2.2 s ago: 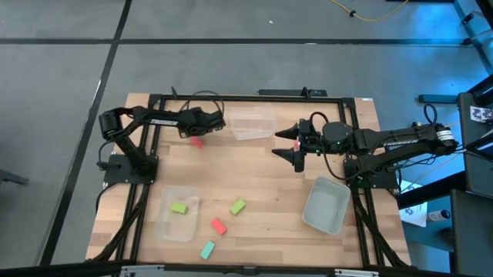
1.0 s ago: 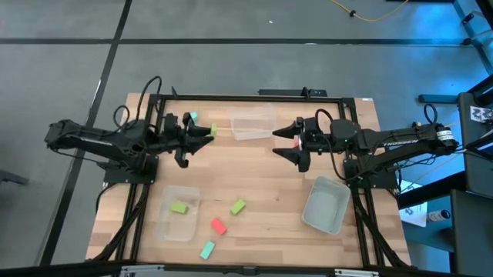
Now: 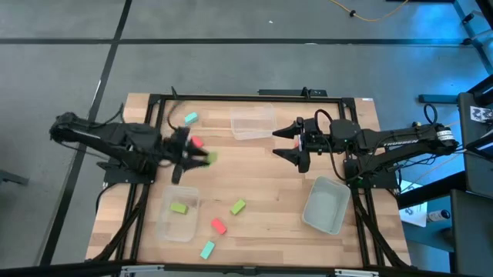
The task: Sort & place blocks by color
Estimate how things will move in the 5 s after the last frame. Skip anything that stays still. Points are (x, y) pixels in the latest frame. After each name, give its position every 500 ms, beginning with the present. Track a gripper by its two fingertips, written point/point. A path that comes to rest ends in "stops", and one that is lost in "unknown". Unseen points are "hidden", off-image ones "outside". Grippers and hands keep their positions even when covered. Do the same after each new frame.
green block: (210, 158) (189, 201) hidden hidden hidden (176, 220) stops
robot's left gripper: (210, 159)/(209, 164) (180, 215)/(179, 221) (179, 218)/(178, 224) (179, 216)/(176, 223) (177, 212)/(174, 221) (197, 157)/(198, 166) (201, 136)/(203, 146) (216, 138)/(217, 148) (224, 148)/(224, 157) (236, 158)/(237, 167) (247, 178)/(250, 188)
robot's right gripper: (273, 151)/(273, 134) (273, 153)/(273, 136) (273, 153)/(273, 136) (273, 153)/(273, 136) (273, 153)/(273, 136) (273, 153)/(273, 136) (273, 153)/(273, 136) (273, 153)/(273, 137) (273, 153)/(273, 137) (278, 163)/(276, 146) (293, 160)/(290, 142)

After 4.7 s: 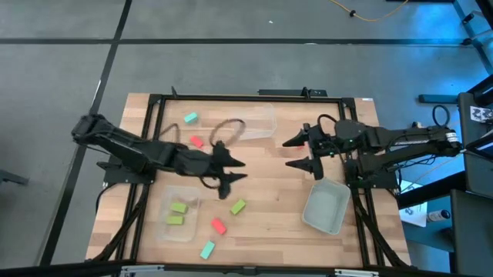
green block: (238, 206) hidden hidden hidden hidden (227, 177) (214, 145) (215, 145) (215, 146) (213, 147) (205, 158)
robot's left gripper: (246, 166)/(248, 176) (244, 190)/(249, 201) (237, 202)/(246, 213) (235, 203)/(244, 214) (237, 206)/(240, 211) (225, 167)/(228, 173) (218, 147)/(218, 153) (219, 146)/(219, 152) (219, 146)/(219, 152) (218, 150)/(218, 156) (208, 157)/(207, 163)

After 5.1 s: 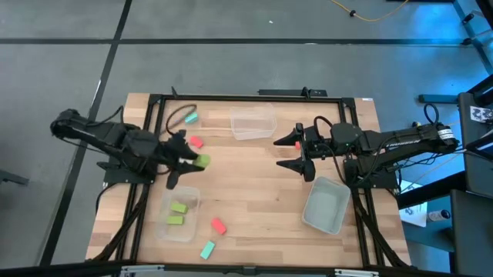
green block: (203, 161) hidden hidden hidden hidden (176, 218) stops
robot's left gripper: (205, 162)/(204, 169) (191, 215)/(190, 222) (182, 215)/(180, 221) (177, 214)/(175, 220) (177, 209)/(174, 220) (183, 190)/(183, 202) (200, 146)/(199, 159) (207, 149)/(205, 161) stops

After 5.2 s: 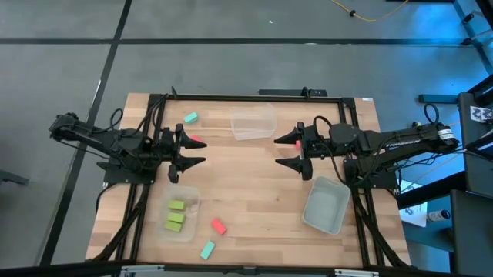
robot's left gripper: (207, 146)/(206, 158) (207, 146)/(206, 158) (207, 144)/(206, 157) (207, 144)/(206, 157) (206, 144)/(205, 156) (202, 141)/(201, 153) (202, 139)/(201, 151) (201, 136)/(201, 147) (203, 134)/(202, 146) (205, 140)/(203, 150) (200, 134)/(199, 143)
robot's right gripper: (276, 161)/(274, 142) (276, 161)/(274, 142) (276, 161)/(275, 143) (276, 161)/(275, 143) (276, 161)/(275, 143) (275, 159)/(275, 141) (275, 158)/(275, 141) (276, 142)/(284, 130) (277, 140)/(288, 129) (282, 138)/(294, 130) (287, 139)/(300, 133)

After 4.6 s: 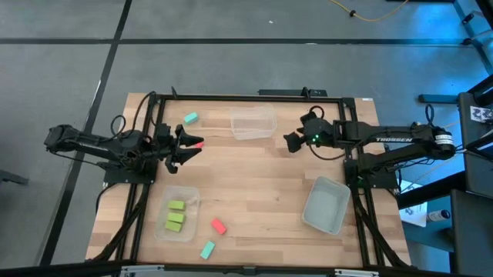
red block: (299, 144) (299, 144) (299, 144) hidden (291, 136) (283, 135) (276, 134) (271, 137) (266, 141) (267, 147) (270, 154)
robot's left gripper: (204, 140)/(202, 149) (200, 133)/(199, 141) (199, 131)/(199, 139) (199, 131)/(198, 139) (195, 129)/(193, 137) (195, 128)/(193, 137) (194, 128)/(193, 137) (195, 130)/(193, 139) (196, 142)/(190, 151) (195, 145)/(189, 154) (196, 139)/(191, 149)
robot's right gripper: (284, 137)/(297, 131) (289, 140)/(302, 134) (293, 148)/(305, 140) (298, 148)/(303, 144) (288, 140)/(292, 137) (279, 138)/(282, 134) (274, 138)/(277, 134) (267, 139)/(268, 134) (265, 145)/(264, 140) (264, 147)/(263, 142) (267, 165)/(265, 160)

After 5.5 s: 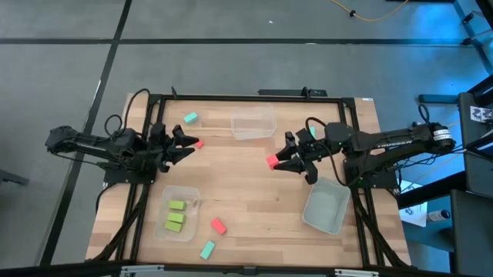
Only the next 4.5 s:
red block: (273, 162) (273, 166) (293, 194) (322, 215) hidden hidden hidden (324, 206) stops
robot's right gripper: (274, 167)/(271, 161) (275, 171)/(272, 166) (297, 204)/(294, 198) (326, 217)/(326, 210) (325, 208)/(328, 202) (324, 209)/(327, 203) (327, 218)/(331, 203) (304, 197)/(309, 183) (272, 170)/(269, 157) (272, 171)/(269, 155)

